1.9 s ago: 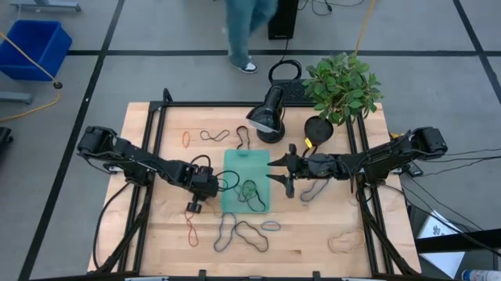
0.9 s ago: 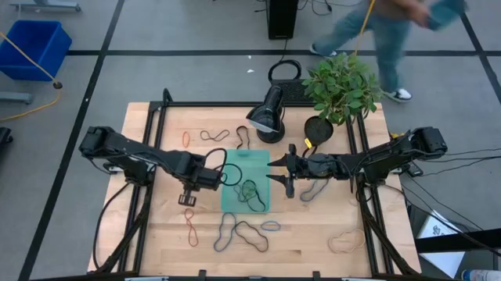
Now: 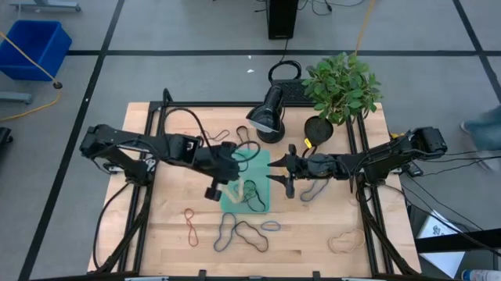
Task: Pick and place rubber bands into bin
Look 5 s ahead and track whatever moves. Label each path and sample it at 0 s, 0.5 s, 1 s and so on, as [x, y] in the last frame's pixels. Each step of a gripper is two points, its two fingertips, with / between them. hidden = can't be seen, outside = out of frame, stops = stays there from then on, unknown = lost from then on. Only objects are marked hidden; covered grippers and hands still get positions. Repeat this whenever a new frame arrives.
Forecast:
tan rubber band: [233, 190] [246, 190] [247, 188] stops
robot's left gripper: [239, 177]/[239, 177] [251, 178]/[251, 179] [246, 175]/[246, 176] [242, 173]/[242, 174] [242, 170]/[242, 176] [241, 164]/[241, 175] stops
robot's right gripper: [266, 175]/[267, 165] [267, 176]/[268, 166] [267, 176]/[268, 166] [267, 176]/[268, 166] [267, 176]/[268, 166] [265, 173]/[267, 162] [276, 171]/[279, 161] [286, 174]/[290, 164] [286, 175]/[290, 166] stops

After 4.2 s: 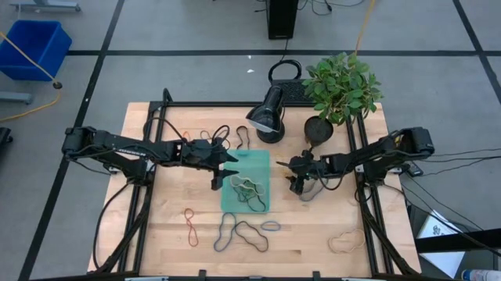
yellow rubber band: [283, 165] [283, 165] [283, 165] [281, 161] [278, 153] [275, 144] [258, 166] [250, 185] stops
robot's left gripper: [238, 161]/[239, 172] [238, 161]/[238, 173] [238, 162]/[238, 173] [238, 162]/[238, 173] [233, 168]/[233, 179] [222, 170]/[223, 180] [216, 172]/[217, 182] [214, 173]/[216, 182] [215, 172]/[216, 182] [215, 176]/[214, 186] [197, 179]/[198, 190]
robot's right gripper: [284, 178]/[288, 169] [285, 178]/[287, 169] [288, 179]/[291, 171] [292, 175]/[292, 175] [286, 168]/[286, 168] [277, 147]/[277, 147] [258, 166]/[258, 166] [252, 183]/[252, 183] [252, 184]/[252, 184] [252, 186]/[252, 181] [254, 177]/[256, 166]

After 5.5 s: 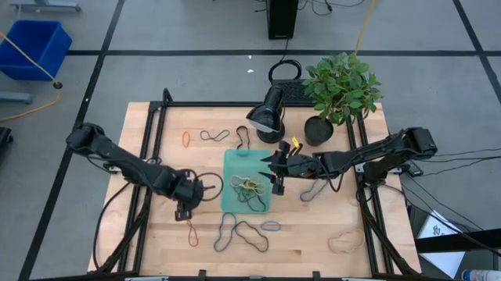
red rubber band: [191, 227] [191, 227] [191, 227] [191, 227] [194, 224] [206, 210] [219, 195] [231, 192] [241, 190] stops
robot's left gripper: [191, 194]/[191, 205] [188, 202]/[188, 213] [188, 207]/[188, 214] [189, 211]/[189, 212] [190, 209]/[190, 209] [198, 206]/[198, 206] [218, 185]/[218, 185] [237, 178]/[237, 178] [242, 182]/[242, 182] [243, 180]/[243, 183] [243, 177]/[243, 185]
robot's right gripper: [259, 171]/[261, 160] [260, 172]/[262, 161] [260, 172]/[262, 161] [260, 172]/[262, 161] [260, 172]/[262, 161] [260, 172]/[262, 161] [260, 172]/[262, 161] [260, 172]/[262, 161] [261, 172]/[264, 162] [262, 188]/[263, 178] [266, 198]/[265, 188]

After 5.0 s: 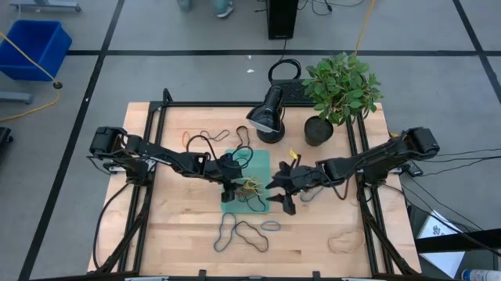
large blue rubber band: [315, 187] hidden hidden hidden hidden hidden [281, 175] [268, 171] [253, 176] [251, 177] [250, 179]
robot's left gripper: [243, 177]/[243, 185] [243, 173]/[244, 182] [243, 166]/[244, 175] [243, 166]/[245, 175] [244, 167]/[245, 175] [244, 164]/[246, 173] [241, 160]/[242, 170] [236, 168]/[235, 178] [235, 173]/[233, 183] [232, 176]/[231, 186] [229, 183]/[227, 193]
robot's right gripper: [266, 198]/[265, 188] [296, 196]/[298, 186] [302, 204]/[303, 194] [301, 206]/[303, 198] [305, 199]/[305, 198] [293, 190]/[293, 190] [274, 173]/[274, 173] [263, 167]/[263, 167] [248, 176]/[248, 176] stops

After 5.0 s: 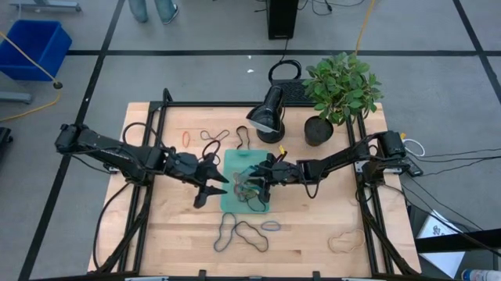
large blue rubber band: [225, 232] [225, 232] [225, 232] [225, 232] [225, 232] [226, 233] [226, 233] [225, 232] [222, 230] [223, 209] [227, 191]
robot's left gripper: [229, 183]/[227, 193] [218, 196]/[218, 205] [208, 213]/[210, 223] [216, 226]/[221, 235] [213, 229]/[219, 237] [222, 225]/[228, 232] [220, 227]/[226, 233] [223, 230]/[223, 230] [219, 235]/[219, 235] [205, 213]/[205, 213] [227, 183]/[227, 184]
robot's right gripper: [247, 179]/[248, 175] [247, 178]/[249, 171] [251, 178]/[252, 170] stops

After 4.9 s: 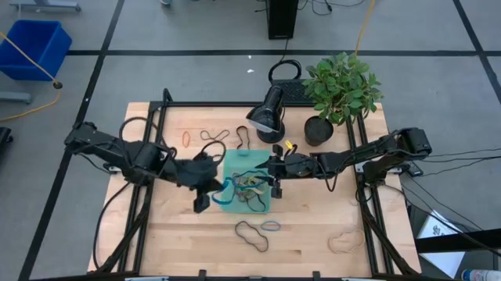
large blue rubber band: [223, 192] [243, 186] [246, 184] [246, 182] stops
robot's left gripper: [224, 188]/[224, 188] [236, 178]/[236, 178] [241, 180]/[241, 181] [243, 177]/[243, 179] [243, 172]/[243, 177] [244, 167]/[244, 172] stops
robot's right gripper: [254, 176]/[255, 168] [258, 183]/[259, 175] [263, 194]/[264, 186] [266, 198]/[266, 191] [266, 199]/[266, 192] [273, 201]/[273, 193] [273, 217]/[274, 209] [271, 226]/[272, 219] [270, 229]/[271, 222] [272, 228]/[272, 221] [272, 224]/[272, 224]

